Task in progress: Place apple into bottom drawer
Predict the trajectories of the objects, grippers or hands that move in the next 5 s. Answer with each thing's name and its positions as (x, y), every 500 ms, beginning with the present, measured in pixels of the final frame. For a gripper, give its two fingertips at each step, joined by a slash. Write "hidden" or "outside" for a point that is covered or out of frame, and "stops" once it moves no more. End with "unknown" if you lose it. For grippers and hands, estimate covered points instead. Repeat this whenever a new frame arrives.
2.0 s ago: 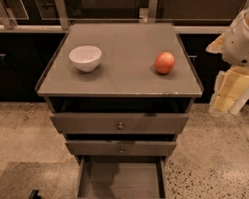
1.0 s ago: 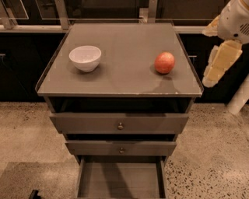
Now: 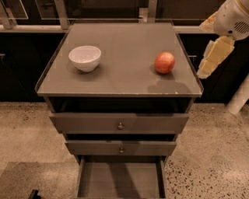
red apple: (165, 63) (165, 63) (165, 63) (165, 63) (165, 63) (165, 63) (165, 63) (164, 60) (164, 59) (165, 58) (169, 57)
robot gripper: (202, 76)/(202, 65) (190, 70)/(190, 60) (181, 68)/(182, 57) (176, 70)/(177, 60) (174, 73)/(174, 61) (169, 73)/(170, 60) (165, 72)/(166, 59) (163, 69)/(165, 59) (163, 68)/(164, 58) (165, 68)/(165, 58) (168, 67)/(169, 56)

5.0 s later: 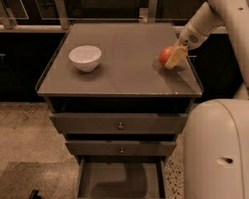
red apple: (169, 57) (187, 41) (194, 43) (195, 52) (196, 62) (196, 92) (196, 121) (193, 127) (184, 143) (174, 152) (166, 157)
robot gripper: (168, 67)/(169, 56) (184, 55)/(184, 41) (190, 57)/(189, 42) (190, 66)/(190, 50) (190, 76)/(190, 58) (189, 104)/(189, 88) (189, 131)/(189, 118) (186, 136)/(187, 124) (179, 152)/(180, 140) (168, 159)/(170, 149) (160, 164)/(163, 154)

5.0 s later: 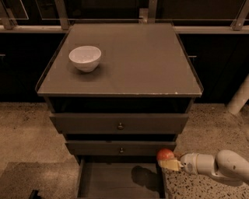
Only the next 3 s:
red apple: (166, 157) (164, 160) (161, 170) (154, 174) (148, 178) stops
robot gripper: (160, 164)/(163, 154) (159, 167)/(161, 157) (156, 175)/(158, 167) (150, 178)/(152, 170) (144, 181)/(146, 174) stops

